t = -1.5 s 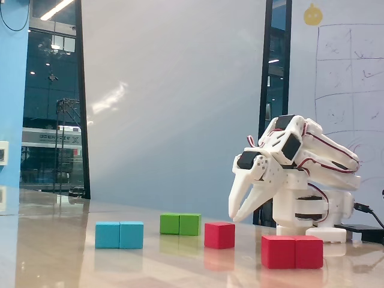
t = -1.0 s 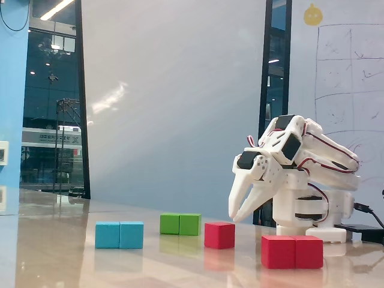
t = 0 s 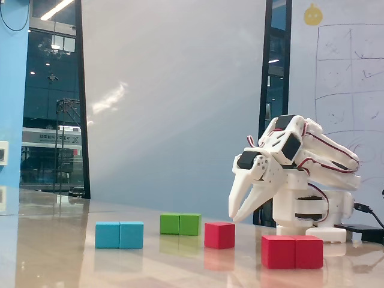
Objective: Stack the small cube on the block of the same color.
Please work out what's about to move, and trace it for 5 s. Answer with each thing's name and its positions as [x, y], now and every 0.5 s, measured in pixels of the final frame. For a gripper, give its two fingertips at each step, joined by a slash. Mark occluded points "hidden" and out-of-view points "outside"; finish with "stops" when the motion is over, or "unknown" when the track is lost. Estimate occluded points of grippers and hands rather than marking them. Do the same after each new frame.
gripper: [235, 220]/[235, 220] [235, 220]/[235, 220] [235, 220]/[235, 220] [231, 196]/[231, 196] [203, 175]/[203, 175] [211, 210]/[211, 210] [225, 209]/[225, 209] [222, 199]/[218, 199] [233, 206]/[199, 212] [234, 219]/[200, 227] [236, 232]/[203, 245]

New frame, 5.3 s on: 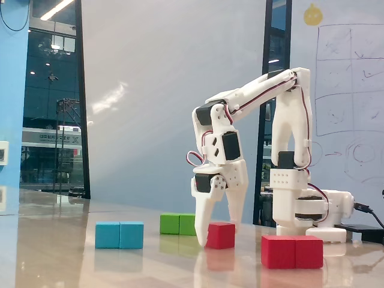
small red cube: [220, 235] [224, 233] [212, 216] [200, 200] [205, 183] [227, 167] [268, 178] [314, 195] [293, 205] [290, 211] [287, 213]
gripper: [234, 236]/[205, 246] [233, 237]/[218, 242] [232, 234]/[217, 239] [209, 209]/[192, 207] [210, 187]/[194, 185] [232, 177]/[219, 175] [291, 180]/[288, 179] [316, 203]/[318, 204] [298, 211]/[296, 214] [296, 218]/[294, 220] [295, 223]/[293, 226]

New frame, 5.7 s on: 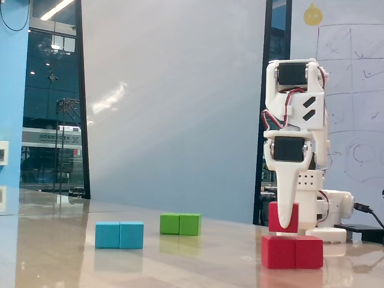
gripper: [289, 224]/[286, 226] [289, 224]/[286, 226] [289, 224]/[286, 226] [291, 232]/[287, 236] [290, 230]/[284, 238] [247, 226]/[224, 232] [204, 216]/[170, 216] [201, 210]/[189, 207] [216, 217]/[216, 217] [233, 228]/[233, 228] [233, 218]/[233, 218]

